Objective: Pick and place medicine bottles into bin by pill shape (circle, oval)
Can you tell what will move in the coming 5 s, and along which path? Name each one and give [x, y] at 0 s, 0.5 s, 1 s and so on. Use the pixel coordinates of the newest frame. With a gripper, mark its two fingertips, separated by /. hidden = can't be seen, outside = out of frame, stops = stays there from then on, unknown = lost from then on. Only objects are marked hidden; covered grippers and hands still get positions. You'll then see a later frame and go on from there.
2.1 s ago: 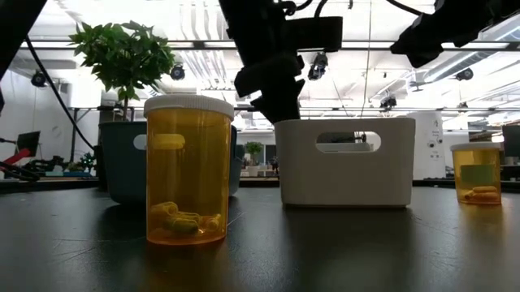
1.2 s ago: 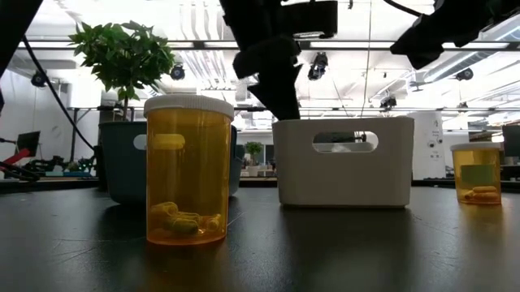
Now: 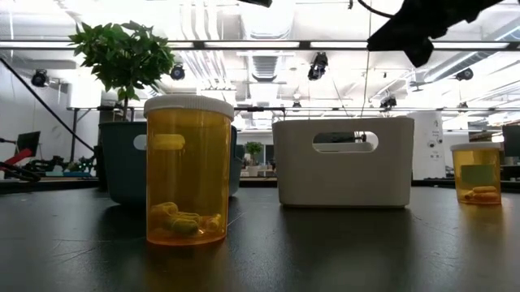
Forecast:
amber pill bottle with white cap: hidden hidden hidden hidden hidden hidden hidden [353, 113] [317, 90] [278, 79] [252, 93]
left gripper: [270, 2]/[267, 6] [242, 7]/[240, 12] [227, 11]/[224, 18] [222, 10]/[220, 17] [222, 10]/[219, 16] [222, 9]/[220, 15] [223, 7]/[221, 13] [223, 6]/[222, 12] [224, 2]/[223, 9] [224, 4]/[222, 11] [221, 12]/[219, 18]
right gripper: [370, 49]/[367, 42] [354, 84]/[350, 80] [363, 115]/[359, 112] [380, 145]/[366, 143] [387, 162]/[369, 161] [383, 148]/[364, 148] [375, 128]/[357, 128] [368, 108]/[351, 108] [333, 83]/[316, 78] [296, 77]/[276, 66] [269, 92]/[250, 79]

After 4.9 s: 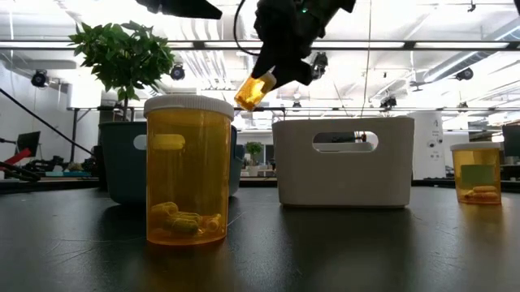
amber pill bottle with white cap: [255, 90] [238, 106] [220, 122] hidden hidden hidden hidden hidden hidden hidden hidden
left gripper: [222, 12]/[219, 19] [220, 9]/[218, 15] [218, 6]/[216, 12] [218, 6]/[216, 12] [218, 6]/[216, 12] [217, 7]/[215, 13] [218, 5]/[215, 12] [219, 1]/[215, 9] [218, 0]/[215, 6] [218, 0]/[216, 2] [219, 0]/[216, 0]
right gripper: [272, 88]/[253, 76] [254, 104]/[236, 92] [236, 120]/[219, 108] [233, 143]/[214, 132] [235, 142]/[218, 133] [267, 118]/[258, 113] [312, 93]/[307, 89] [336, 57]/[332, 53] [357, 53]/[353, 49] [374, 43]/[370, 39] [381, 13]/[377, 9]

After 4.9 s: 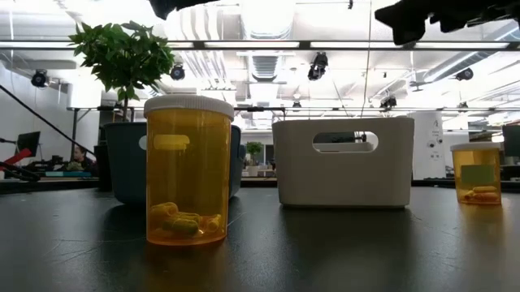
amber pill bottle with white cap: [188, 169] [188, 169] [188, 169] [188, 169] [188, 169] [188, 169] [188, 169] [196, 151] [236, 61] [224, 84] [210, 127]
left gripper: [219, 0]/[216, 0] outside outside outside outside [187, 76]/[207, 107] [192, 108]/[209, 123] [204, 114]/[209, 122] [242, 29]/[241, 55] [235, 65]/[235, 77] [219, 111]/[222, 118]
right gripper: [378, 18]/[375, 13] [393, 0]/[389, 0] [396, 0]/[391, 0] [398, 0]/[393, 0] [398, 0]/[393, 0] [398, 0]/[393, 0] [397, 0]/[393, 0] [396, 0]/[391, 0] [396, 0]/[391, 0] [392, 0]/[388, 0] [391, 0]/[387, 0]

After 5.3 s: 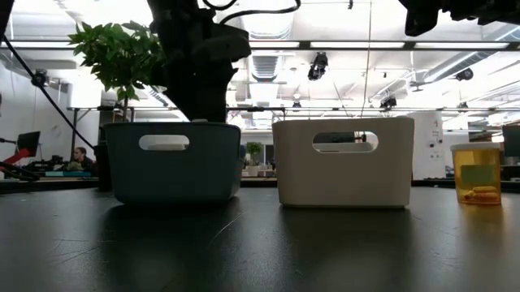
left gripper: [210, 139]/[214, 143] [210, 139]/[214, 143] [208, 138]/[217, 143] [207, 128]/[224, 131] [211, 103]/[227, 99] [234, 76]/[244, 65] [261, 58]/[264, 48] [276, 42]/[275, 37] [265, 14]/[267, 4] [251, 15]/[255, 4] [251, 14]/[255, 3]
right gripper: [390, 0]/[386, 0] [390, 0]/[386, 0] [390, 0]/[386, 0] [390, 0]/[386, 0] [390, 0]/[386, 0] [390, 0]/[385, 0] [387, 5]/[384, 3] [393, 12]/[385, 8] [436, 16]/[404, 14] [481, 34]/[447, 39] [490, 108]/[467, 71]

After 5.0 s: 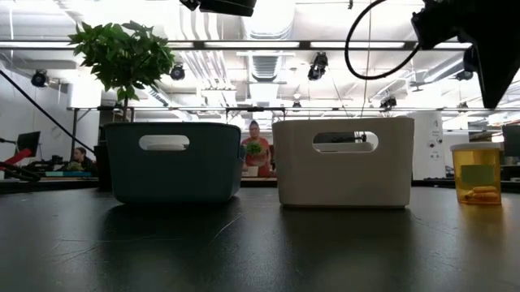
amber pill bottle with green label: [477, 173] [477, 173] [477, 173] [477, 172] [470, 155] [435, 75] [376, 30] [342, 47] [333, 55] stops
left gripper: [251, 14]/[255, 3] [251, 14]/[255, 3] [252, 13]/[255, 3] [253, 10]/[255, 0] [253, 9]/[256, 0] [259, 4]/[259, 0] [285, 3]/[279, 0] [320, 11]/[305, 12] [348, 25]/[325, 43] [349, 32]/[331, 45] [347, 35]/[333, 44]
right gripper: [490, 108]/[467, 71] [507, 131]/[458, 79] [501, 171]/[469, 127] [493, 184]/[464, 167] [480, 165]/[462, 156] [442, 82]/[430, 74] [377, 32]/[370, 33] [342, 54]/[336, 56] [332, 61]/[327, 63] [331, 62]/[327, 63] [334, 58]/[329, 65]

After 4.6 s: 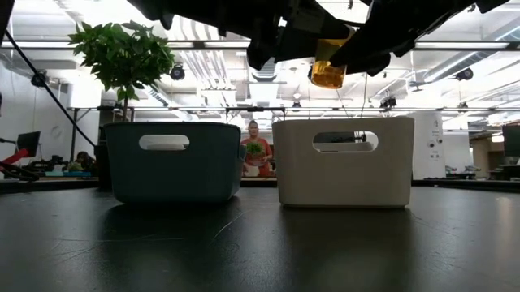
amber pill bottle with green label: [331, 56] [331, 56] [279, 52] [217, 81] [209, 98] [208, 106] [208, 126] [211, 126] [214, 124] [218, 123] [219, 116]
left gripper: [349, 33]/[331, 45] [347, 35]/[333, 44] [293, 33]/[284, 44] [232, 64]/[226, 71] [224, 79]/[221, 86] [222, 87]/[219, 93] [225, 107]/[221, 112] [225, 105]/[221, 109] [224, 101]/[220, 106] [223, 97]/[220, 102] [224, 90]/[221, 96]
right gripper: [331, 62]/[327, 63] [335, 58]/[329, 65] [342, 34]/[343, 19] [349, 37]/[352, 22] [349, 45]/[352, 27] [349, 46]/[352, 28] [349, 46]/[352, 28] [350, 32]/[353, 20] [350, 16]/[354, 10] [350, 1]/[356, 1] [349, 8]/[372, 0]

